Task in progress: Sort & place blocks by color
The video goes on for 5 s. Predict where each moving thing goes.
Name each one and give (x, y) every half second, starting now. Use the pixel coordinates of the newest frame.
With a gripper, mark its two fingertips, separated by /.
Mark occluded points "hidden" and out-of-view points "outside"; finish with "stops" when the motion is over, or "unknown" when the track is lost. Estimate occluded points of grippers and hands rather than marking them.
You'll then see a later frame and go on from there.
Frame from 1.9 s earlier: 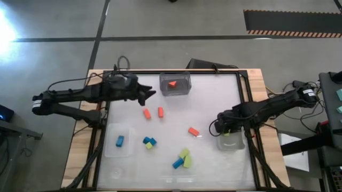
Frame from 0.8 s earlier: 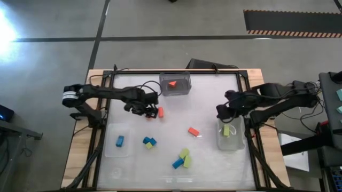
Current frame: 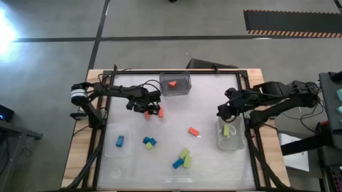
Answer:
red rectangular block: (147, 114) (147, 114) (147, 114) (148, 111) (153, 102) (162, 88) (166, 82) (167, 80) (168, 78) (169, 78) (174, 76)
robot's left gripper: (143, 112)/(149, 113) (144, 112)/(150, 112) (144, 112)/(150, 113) (145, 111)/(149, 112) (157, 95)/(160, 96) (166, 77)/(167, 80) (166, 78)/(166, 82) (170, 76)/(170, 79) (169, 73)/(169, 76) (170, 73)/(170, 78) (165, 71)/(166, 76)
robot's right gripper: (217, 115)/(219, 114) (217, 115)/(219, 114) (220, 115)/(223, 114) (219, 115)/(222, 114) (208, 103)/(210, 101) (190, 89)/(191, 85) (175, 89)/(174, 81) (168, 82)/(168, 75) (167, 82)/(167, 76) (167, 80)/(168, 76) (174, 79)/(175, 76)

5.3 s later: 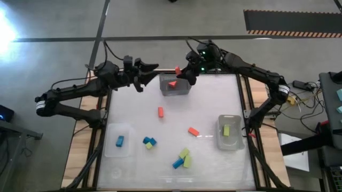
red rectangular block: (178, 74) (178, 74) (179, 76) (178, 78) (178, 81) (179, 83) (179, 85) stops
robot's left gripper: (159, 65)/(159, 71) (146, 58)/(146, 63) (142, 57)/(142, 63) (143, 58)/(143, 64) (143, 58)/(143, 64) (138, 57)/(138, 62) (137, 56)/(136, 62) (137, 57)/(136, 62) (149, 81)/(152, 83) (156, 119)/(160, 123) (152, 134)/(157, 139)
robot's right gripper: (177, 76)/(178, 73) (177, 76)/(178, 74) (181, 79)/(182, 75) (180, 81)/(180, 77) (180, 83)/(180, 80) (182, 85)/(182, 82) (182, 87)/(182, 83) (182, 85)/(182, 81) (184, 77)/(185, 74) (192, 75)/(192, 73) (194, 91)/(194, 89)

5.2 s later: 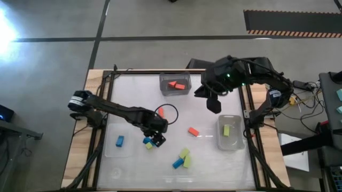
robot's left gripper: (152, 135)/(157, 140) (151, 137)/(156, 142) (150, 137)/(155, 143) (150, 138)/(155, 144) (152, 139)/(155, 143) (157, 139)/(159, 143) (154, 139)/(156, 147) stops
robot's right gripper: (195, 95)/(195, 93) (198, 95)/(198, 93) (199, 95)/(199, 93) (200, 95)/(200, 93) (200, 95)/(200, 93) (200, 95)/(201, 93) stops

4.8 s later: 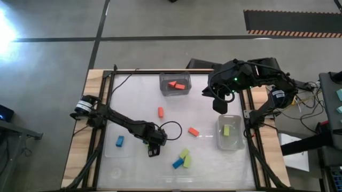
robot's left gripper: (155, 141)/(156, 146) (153, 137)/(155, 143) (128, 130)/(132, 133) (117, 130)/(122, 131) (115, 131)/(121, 133) (115, 131)/(120, 133) (115, 132)/(121, 133) (117, 132)/(125, 134) (130, 124)/(135, 128) (146, 115)/(148, 122) (146, 113)/(148, 121)
robot's right gripper: (202, 95)/(202, 93) (202, 95)/(202, 93) (201, 94)/(201, 92) (196, 91)/(196, 89) (194, 90)/(194, 89) (194, 90)/(194, 89) (194, 90)/(195, 89) (194, 91)/(195, 89) (192, 104)/(193, 103) (197, 132)/(197, 130) (194, 150)/(193, 148)

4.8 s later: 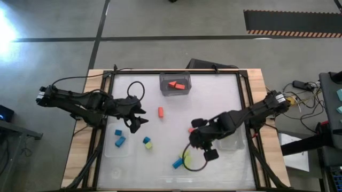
robot's right gripper: (195, 146)/(195, 144) (192, 155)/(190, 153) (192, 160)/(185, 155) (190, 166)/(182, 161) (190, 166)/(183, 160) (190, 165)/(183, 159) (188, 164)/(184, 160) (188, 163)/(184, 160) (188, 151)/(186, 147) (207, 129)/(211, 128) (223, 129)/(227, 129)

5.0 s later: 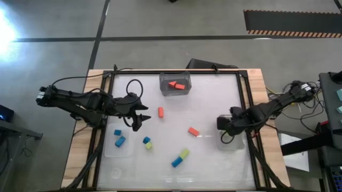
robot's left gripper: (148, 109)/(151, 117) (148, 109)/(151, 116) (148, 108)/(151, 116) (148, 109)/(151, 117) (148, 114)/(153, 120) (140, 130)/(146, 135) (142, 132)/(147, 138) (144, 135)/(150, 140) (144, 136)/(149, 141) stops
robot's right gripper: (223, 129)/(227, 129) (234, 128)/(238, 128) (232, 130)/(238, 130) (230, 132)/(236, 131) (215, 112)/(219, 111) (214, 102)/(217, 100) stops

